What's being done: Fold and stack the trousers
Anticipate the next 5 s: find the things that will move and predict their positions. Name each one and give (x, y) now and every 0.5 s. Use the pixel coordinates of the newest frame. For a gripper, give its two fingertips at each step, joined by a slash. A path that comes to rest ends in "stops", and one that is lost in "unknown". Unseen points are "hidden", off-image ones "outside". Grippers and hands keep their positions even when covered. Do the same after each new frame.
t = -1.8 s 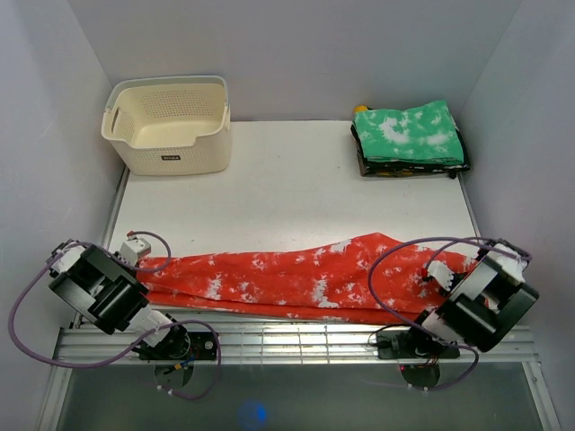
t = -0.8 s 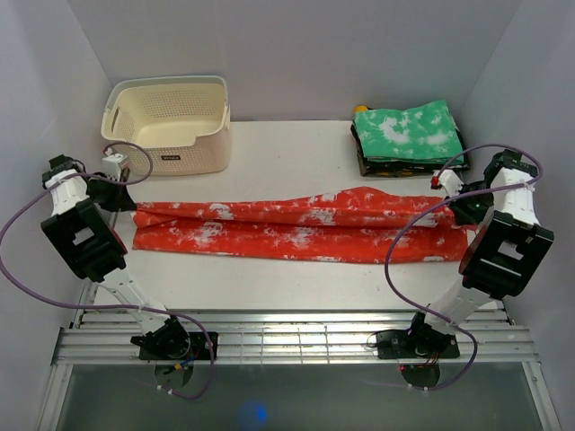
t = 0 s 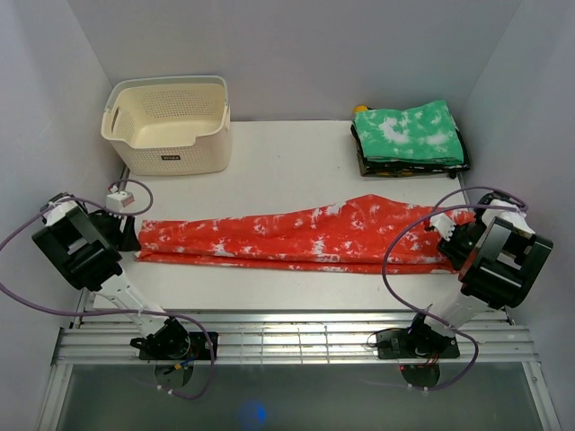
robot's left gripper: (126, 240)/(140, 247) (105, 213)/(127, 218) (136, 240)/(145, 239) (141, 237)/(153, 235) (147, 227)/(147, 227) (131, 218)/(153, 217) (113, 173)/(141, 178) (234, 242)/(237, 247) (244, 261)/(246, 265) stops
robot's right gripper: (456, 270)/(462, 257) (446, 231)/(457, 209) (418, 244)/(427, 235) (420, 253)/(429, 246) (422, 254)/(429, 248) (421, 256)/(429, 248) (409, 203)/(429, 187) (359, 253)/(362, 245) (352, 259)/(354, 252) (353, 260)/(355, 253) (355, 259)/(355, 259)

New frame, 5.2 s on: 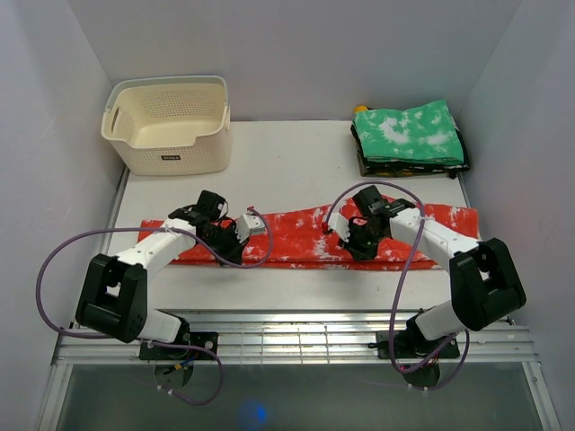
red tie-dye trousers: (319, 237) (323, 242) (323, 242) (323, 242) (323, 242) (322, 242) (313, 241) (304, 241) stops
robot's left gripper: (242, 263)/(242, 263) (239, 265)/(240, 267) (239, 270)/(239, 270) (239, 272)/(239, 272) (252, 229)/(254, 232) (256, 242)/(257, 242) (273, 190)/(278, 194) (334, 190)/(342, 193) (351, 207)/(353, 207) (349, 204)/(349, 204) (336, 183)/(346, 199)
robot's right gripper: (355, 260)/(355, 260) (356, 273)/(356, 273) (357, 272)/(357, 272) (349, 256)/(357, 236) (393, 252)/(397, 249) (389, 263)/(389, 263) (365, 235)/(369, 231) (374, 251)/(374, 251) (374, 254)/(374, 254) (375, 255)/(375, 255) (409, 248)/(413, 247)

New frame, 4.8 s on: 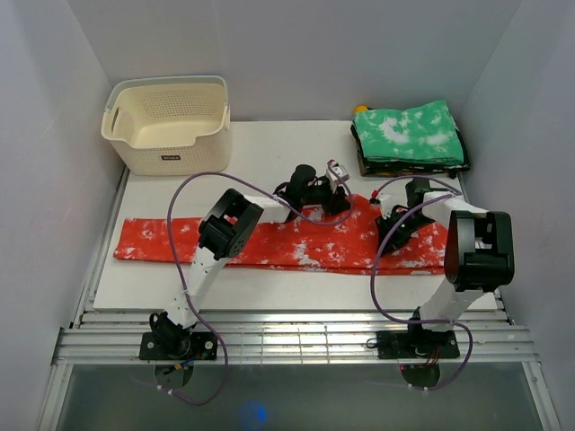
red tie-dye trousers: (302, 239) (302, 239) (302, 239) (302, 239) (302, 239) (302, 239) (303, 238) (321, 236) (335, 235) (346, 236) (348, 237)
robot's left gripper: (347, 198)/(351, 205) (334, 167)/(343, 183) (273, 238)/(283, 238) (202, 218)/(215, 213) (112, 251)/(131, 240) (115, 261)/(133, 252) (131, 250)/(132, 250) (176, 198)/(176, 198) (268, 207)/(268, 207) (306, 227)/(306, 227) (322, 237)/(322, 237)
robot's right gripper: (380, 255)/(380, 255) (445, 253)/(448, 252) (435, 294)/(436, 294) (452, 253)/(457, 251) (418, 249)/(423, 248) stops

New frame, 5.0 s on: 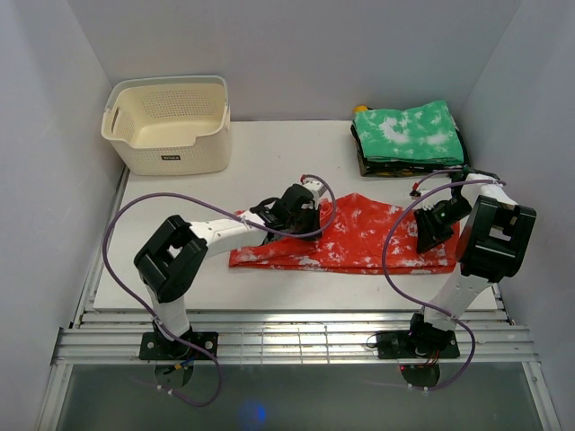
robot's left gripper: (320, 235)/(320, 235) (315, 241)/(333, 247) (267, 205)/(280, 210) (241, 234)/(255, 232) (226, 230)/(242, 241) (218, 218)/(232, 236) (217, 215)/(232, 233) (219, 217)/(233, 235) (222, 216)/(235, 236) (246, 222)/(254, 241) (251, 247)/(256, 258)
robot's right gripper: (418, 252)/(421, 252) (414, 252)/(418, 251) (364, 221)/(367, 219) (333, 232)/(340, 232) (330, 240)/(340, 240) (330, 241)/(344, 242) (330, 244)/(333, 244) (326, 243)/(326, 243) (337, 243)/(337, 243) (340, 252)/(340, 252) (340, 216)/(344, 216)

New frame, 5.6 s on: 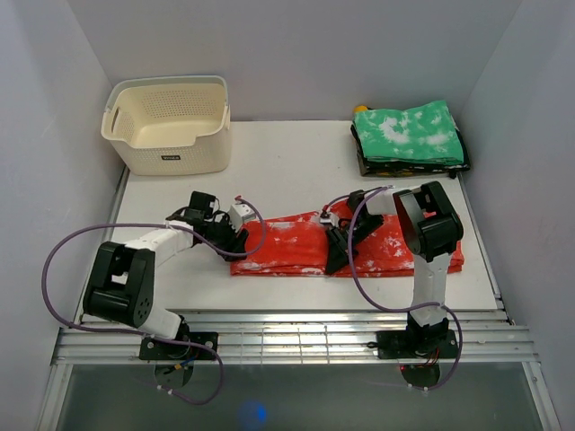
red tie-dye trousers: (349, 243) (347, 241) (341, 235) (340, 232) (341, 231) (326, 229) (314, 224) (315, 223) (322, 225) (325, 226) (327, 226)
robot's left gripper: (238, 246)/(246, 257) (211, 232)/(227, 234) (224, 251)/(231, 244) (228, 245)/(233, 238) (230, 235)/(233, 230) (215, 221)/(215, 221) (226, 201)/(226, 201) (278, 206)/(278, 206) (335, 224)/(335, 224) (354, 233)/(354, 233) (372, 243)/(372, 243)
robot's right gripper: (326, 273)/(327, 273) (321, 269)/(322, 269) (308, 257)/(312, 257) (372, 201)/(391, 196) (416, 205)/(440, 200) (430, 240)/(452, 246) (400, 235)/(414, 243) (389, 248)/(390, 248) (382, 250)/(382, 250) stops

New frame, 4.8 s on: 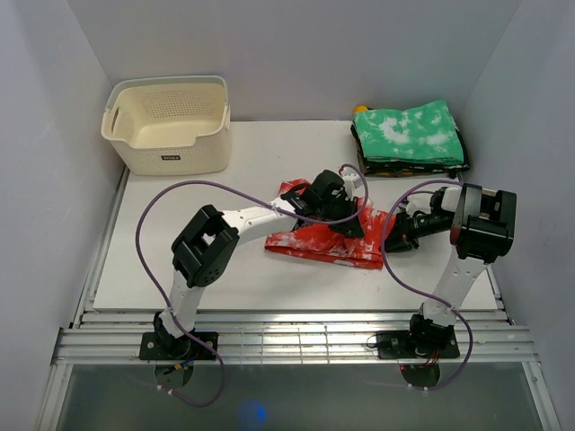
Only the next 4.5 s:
red tie-dye trousers: (326, 226) (329, 226) (331, 226) (332, 227) (332, 228) (335, 229) (339, 228) (338, 225) (339, 222) (341, 215)
robot's left gripper: (363, 236)/(363, 236) (374, 243)/(374, 243) (382, 244)/(382, 244) (350, 227)/(366, 231) (299, 213)/(308, 215) (289, 243)/(295, 239) (293, 214)/(299, 217) (306, 209)/(312, 206) (294, 208)/(300, 206) (300, 243)/(307, 239)
robot's right gripper: (379, 250)/(379, 250) (378, 250)/(378, 250) (377, 251)/(377, 251) (403, 232)/(412, 235) (354, 219)/(361, 219) (361, 258)/(368, 264) (374, 209)/(383, 207) (363, 213)/(368, 218) (367, 212)/(372, 214) (363, 246)/(366, 250)

